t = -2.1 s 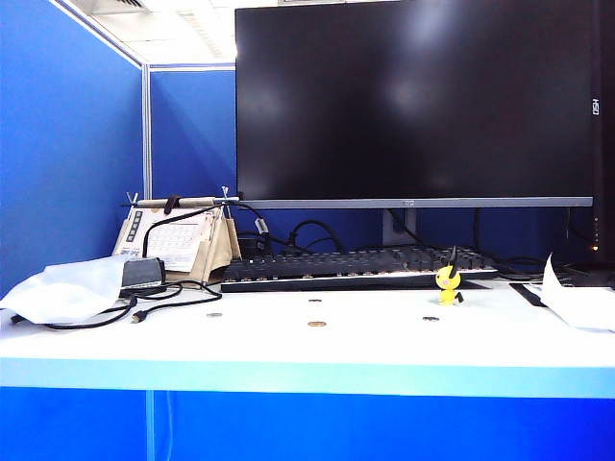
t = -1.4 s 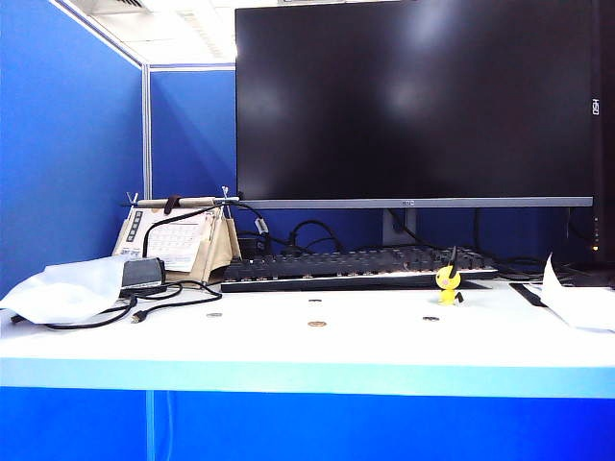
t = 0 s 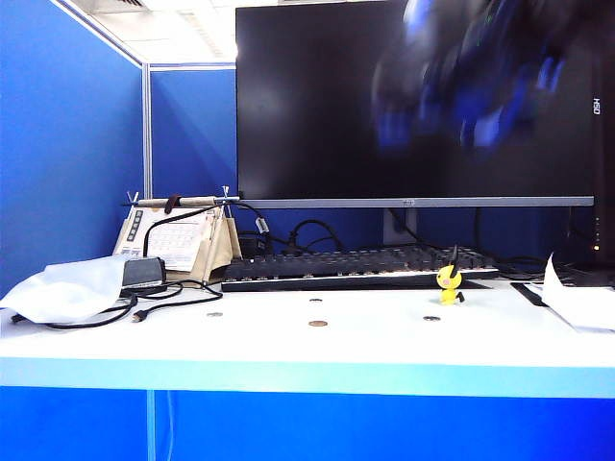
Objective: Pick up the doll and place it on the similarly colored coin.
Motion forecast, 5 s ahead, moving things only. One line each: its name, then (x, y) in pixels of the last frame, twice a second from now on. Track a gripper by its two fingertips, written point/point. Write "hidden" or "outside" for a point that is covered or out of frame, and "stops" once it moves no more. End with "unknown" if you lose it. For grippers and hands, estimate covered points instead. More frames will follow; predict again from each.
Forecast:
robot's left gripper: outside outside outside outside outside outside outside outside (23, 183)/(39, 151) (29, 55)/(61, 31) (119, 159)/(158, 156)
robot's right gripper: (395, 122)/(461, 122) (418, 245)/(483, 237) (411, 252)/(472, 251) (405, 271)/(464, 269) (430, 279)/(490, 280) (429, 280)/(484, 282) (424, 281)/(480, 284) (422, 288)/(477, 290) (422, 287)/(477, 290) (422, 286)/(477, 289) (421, 279)/(476, 282)

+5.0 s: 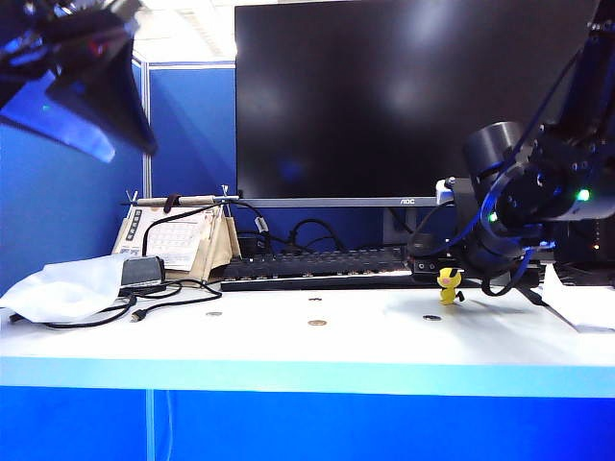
small yellow doll with black ears: (450, 282) (452, 283) (460, 284) (458, 284) (449, 265) (427, 238) (343, 262) (304, 279) (307, 288) (312, 310) (313, 311)
robot's left gripper: (120, 157)/(158, 154) (123, 150)/(161, 147) (130, 121)/(168, 109) (130, 121)/(168, 109) (131, 119)/(167, 109) (140, 101)/(177, 90) (138, 100)/(175, 90) (136, 105)/(173, 94) (136, 104)/(173, 94) (130, 115)/(167, 106) (131, 116)/(167, 107)
robot's right gripper: (422, 279)/(476, 282) (428, 288)/(470, 291) (435, 283)/(467, 284) (440, 286)/(460, 287) (432, 265)/(451, 267) (409, 235)/(428, 238) (322, 257)/(341, 261) (272, 281)/(294, 286) (278, 266)/(300, 270) (284, 304)/(306, 307) (285, 308)/(307, 311)

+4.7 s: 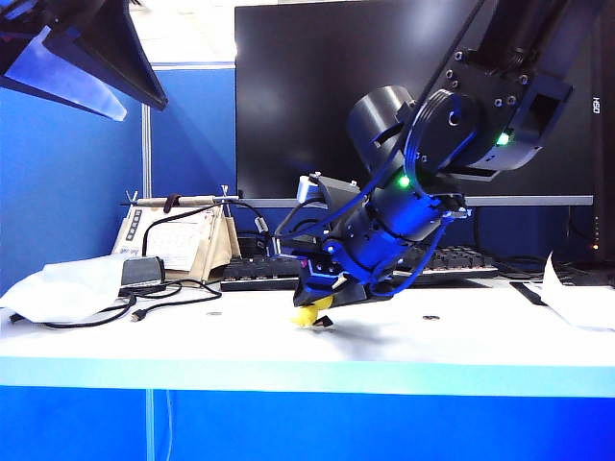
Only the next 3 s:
small yellow doll with black ears: (313, 310) (313, 311) (318, 312) (336, 311) stops
robot's left gripper: (130, 117)/(166, 108) (137, 117)/(172, 106) (133, 105)/(169, 93) (90, 70)/(128, 64) (47, 70)/(91, 63) outside outside
robot's right gripper: (286, 304)/(309, 307) (282, 309)/(311, 313) (291, 310)/(337, 313) (301, 255)/(363, 260) (347, 138)/(384, 145) (570, 111)/outside outside

